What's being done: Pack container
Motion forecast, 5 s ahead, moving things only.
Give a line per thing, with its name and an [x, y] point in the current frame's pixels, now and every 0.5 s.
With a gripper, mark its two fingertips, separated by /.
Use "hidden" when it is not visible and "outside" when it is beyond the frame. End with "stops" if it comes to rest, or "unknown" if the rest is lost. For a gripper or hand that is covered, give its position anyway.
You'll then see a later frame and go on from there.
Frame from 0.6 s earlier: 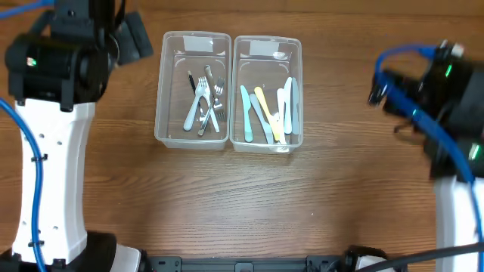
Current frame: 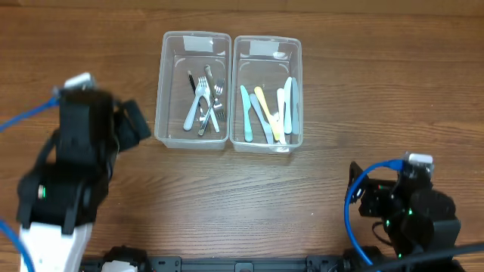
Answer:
left gripper: [64, 113]/[131, 103] [65, 145]/[127, 133] [66, 172]/[123, 158] [66, 175]/[122, 161] [66, 175]/[122, 161] [66, 175]/[122, 161] [66, 175]/[122, 161] [66, 175]/[122, 161] [66, 175]/[122, 161] [66, 175]/[122, 161] [69, 171]/[125, 162]
right gripper: [353, 162]/[408, 164] [349, 170]/[403, 171] [345, 176]/[399, 177] [345, 176]/[399, 177] [346, 176]/[399, 176] [345, 162]/[394, 161] [339, 150]/[382, 150] [333, 147]/[372, 149] stops

